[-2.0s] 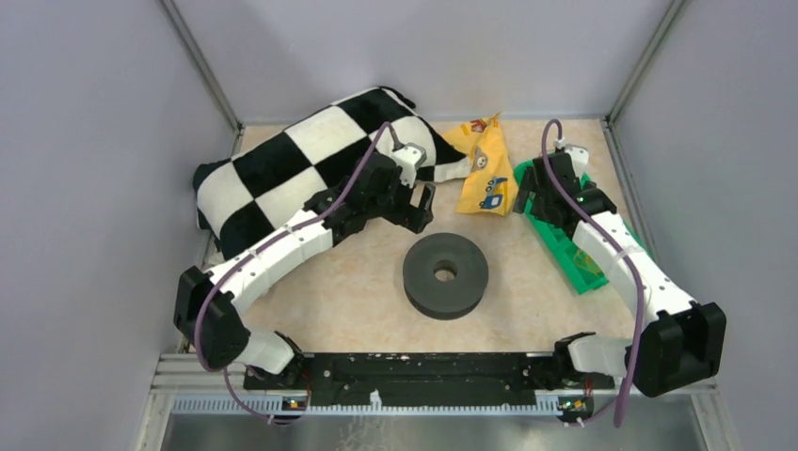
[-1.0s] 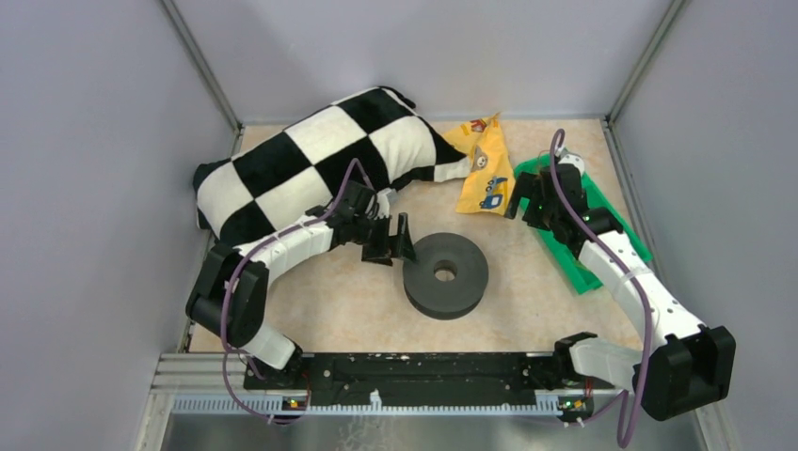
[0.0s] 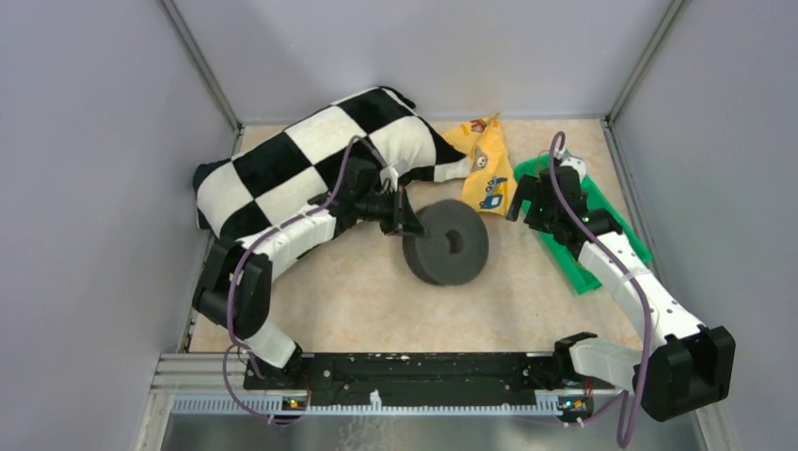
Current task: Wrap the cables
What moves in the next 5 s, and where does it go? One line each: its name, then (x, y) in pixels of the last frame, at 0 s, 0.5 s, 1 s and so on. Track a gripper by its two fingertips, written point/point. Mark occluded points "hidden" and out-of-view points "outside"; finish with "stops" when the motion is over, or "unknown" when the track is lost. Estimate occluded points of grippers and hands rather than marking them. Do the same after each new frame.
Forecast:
dark grey spool: (445, 242) (446, 188) (453, 181) (448, 186) stops
thin dark blue cable: hidden hidden hidden hidden hidden (570, 222) (570, 222) (570, 222) (570, 222) (572, 217) (576, 165)
robot's left gripper: (427, 233)/(427, 233) (433, 203)/(433, 203) (428, 182)/(428, 182) (429, 174)/(432, 187) (424, 139)/(433, 165) (433, 150)/(448, 174) (453, 197)/(468, 219) (450, 199)/(466, 221) (448, 205)/(464, 226) (445, 205)/(461, 226) (423, 180)/(445, 193)
robot's right gripper: (513, 210)/(550, 221) (530, 197)/(568, 212) (525, 204)/(561, 220) (525, 204)/(561, 220) (531, 198)/(570, 212) (571, 203)/(603, 227) (564, 203)/(587, 219) (567, 213)/(581, 218) (558, 213)/(570, 213) (570, 211)/(571, 211) (603, 132)/(603, 132)

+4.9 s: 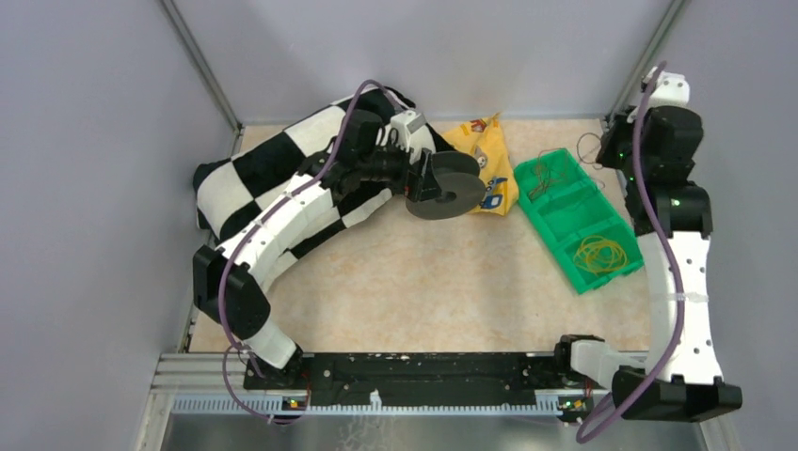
thin dark blue cable: (591, 158) (511, 197) (496, 188) (485, 198) (474, 217) (471, 233) (469, 238) (468, 235) (473, 233) (488, 228) (502, 223)
robot's left gripper: (423, 181)/(445, 194) (438, 165)/(454, 179) (453, 147)/(463, 156) (475, 156)/(483, 156) (481, 158)/(481, 158) (451, 179)/(451, 179) (444, 174)/(444, 174) (446, 171)/(446, 171) (437, 138)/(458, 157) (409, 143)/(433, 155) (431, 147)/(445, 163)
robot's right gripper: (603, 136)/(604, 136) (541, 140)/(541, 140) (520, 137)/(520, 137) (496, 140)/(497, 140) (492, 145)/(501, 149) (505, 176)/(531, 177) (459, 173)/(475, 167) (451, 177)/(456, 174) (483, 173)/(483, 173) (541, 178)/(541, 178) (536, 186)/(536, 186)

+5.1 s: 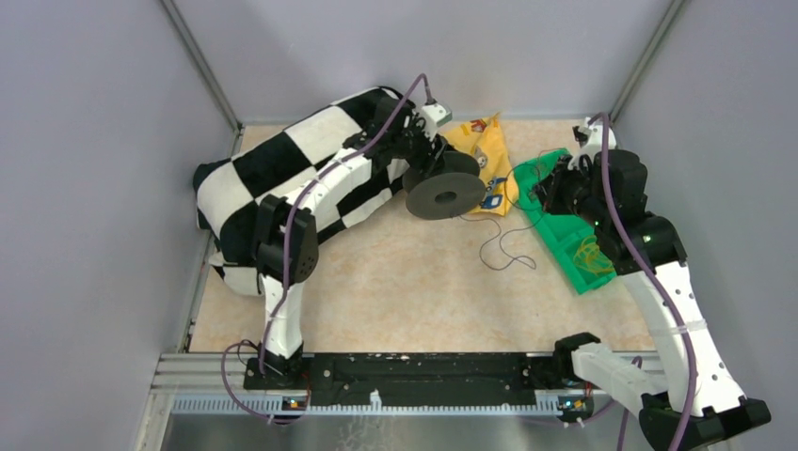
dark grey spool: (445, 186) (448, 194) (450, 203) (448, 194) (446, 204) (433, 210) (443, 215) (444, 219) stops
thin dark blue cable: (504, 223) (505, 227) (494, 232) (487, 229) (488, 236) stops
robot's left gripper: (432, 152)/(445, 166) (439, 174)/(439, 174) (440, 186)/(440, 186) (441, 178)/(441, 178) (443, 186)/(443, 186) (423, 191)/(423, 191) (439, 195)/(439, 195) (438, 192)/(443, 200) (436, 187)/(444, 201) (433, 178)/(444, 197) (425, 165)/(438, 186)
robot's right gripper: (535, 186)/(536, 186) (525, 188)/(525, 187) (487, 190)/(488, 190) (502, 192)/(503, 192) (492, 205)/(493, 205) (509, 198)/(509, 198) (494, 199)/(494, 199) (472, 203)/(473, 203) (471, 203)/(472, 203) (471, 203)/(471, 203) (477, 198)/(478, 198)

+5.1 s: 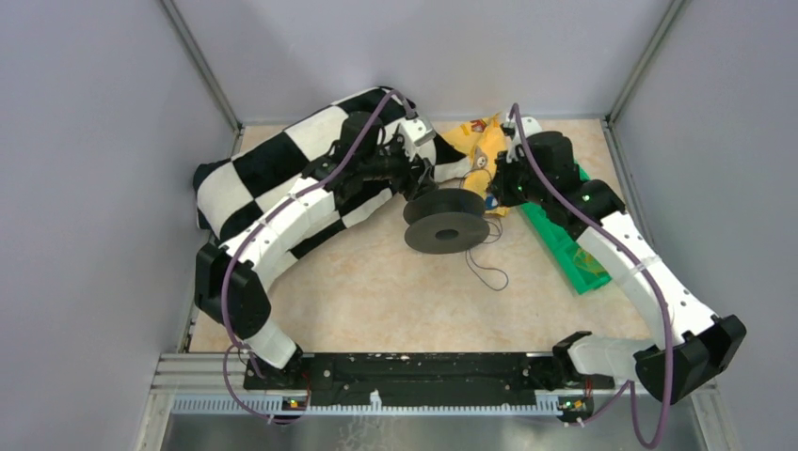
dark grey spool: (446, 222) (449, 221) (453, 221) (452, 221) (450, 223) (450, 223) (452, 223) (453, 224) (455, 224) (452, 215) (431, 193)
thin dark blue cable: (486, 235) (489, 228) (480, 239) (480, 244) (480, 247) (480, 248) (480, 248) (481, 248) (483, 249) (484, 242) (471, 228)
robot's left gripper: (424, 164)/(437, 186) (424, 169)/(438, 191) (424, 162)/(436, 184) (433, 159)/(444, 179) (436, 168)/(445, 187) (442, 171)/(447, 192) (451, 174)/(453, 196) (454, 185)/(453, 201) (453, 198)/(453, 198) (450, 194)/(450, 194) (421, 162)/(421, 162)
robot's right gripper: (490, 188)/(491, 187) (506, 174)/(506, 174) (470, 193)/(470, 193) (456, 202)/(457, 202) (452, 206)/(452, 206) (456, 207)/(456, 207) (459, 205)/(459, 205) (460, 205)/(460, 205) (462, 203)/(463, 203) (460, 200)/(496, 187) (511, 193)/(551, 194)

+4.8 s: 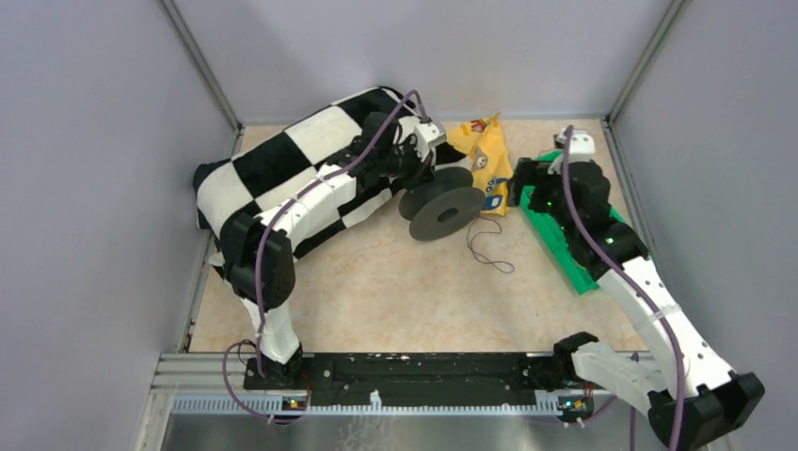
dark grey spool: (443, 204) (407, 170) (406, 167) (400, 152) (392, 159) (386, 180) (377, 176) (365, 146) (365, 125) (358, 120) (354, 105)
thin dark blue cable: (483, 234) (448, 214) (420, 212) (418, 206) (420, 189) (438, 153) (445, 150) (417, 190) (434, 197) (437, 208) (424, 226)
robot's left gripper: (435, 178)/(435, 178) (390, 146)/(390, 146) (386, 145)/(386, 145) (377, 127)/(377, 127) (367, 123)/(367, 123) (365, 158)/(365, 158) (359, 157)/(359, 157) (336, 121)/(336, 121) (326, 79)/(326, 79) (321, 105)/(321, 105) (316, 94)/(316, 94)
robot's right gripper: (510, 182)/(551, 182) (485, 227)/(518, 225) (452, 235)/(478, 216) (429, 234)/(451, 213) (442, 207)/(442, 207) (503, 101)/(503, 101) (502, 75)/(503, 75) (429, 155)/(429, 154) (468, 221)/(468, 221) (449, 209)/(449, 209) (436, 245)/(437, 245)

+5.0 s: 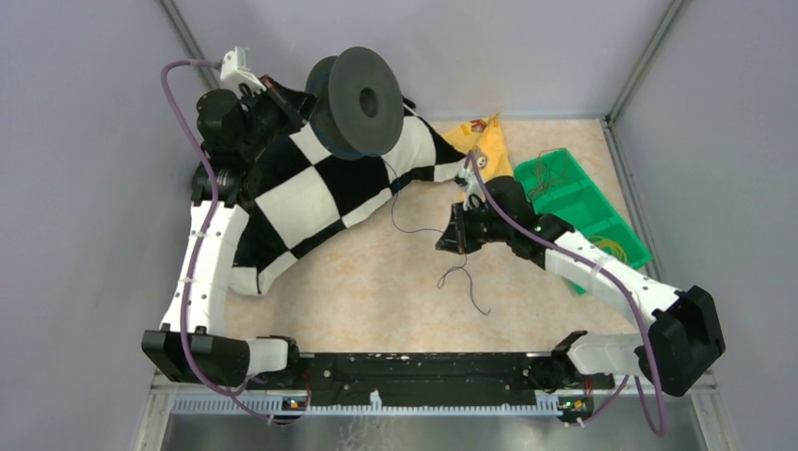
dark grey spool: (354, 103) (352, 107) (370, 151) (405, 213) (402, 205) (404, 196) (403, 188) (413, 186) (420, 184) (422, 179) (425, 162)
thin dark blue cable: (423, 228) (431, 235) (450, 229) (468, 181) (466, 178) (435, 194) (428, 209) (424, 227) (422, 246) (426, 246) (436, 243)
robot's left gripper: (316, 94)/(316, 94) (313, 95)/(313, 95) (335, 130)/(335, 130) (388, 184)/(388, 184) (391, 184)/(391, 184) (389, 178)/(389, 178) (385, 176)/(385, 176) (394, 180)/(394, 180) (400, 179)/(400, 179) (396, 175)/(396, 175) (395, 159)/(395, 159)
robot's right gripper: (436, 245)/(437, 245) (450, 258)/(451, 258) (477, 225)/(477, 225) (508, 126)/(509, 126) (490, 121)/(490, 121) (442, 132)/(442, 132) (418, 168)/(418, 168) (410, 207)/(410, 207) (408, 231)/(408, 231) (419, 242)/(419, 242) (422, 233)/(428, 233)

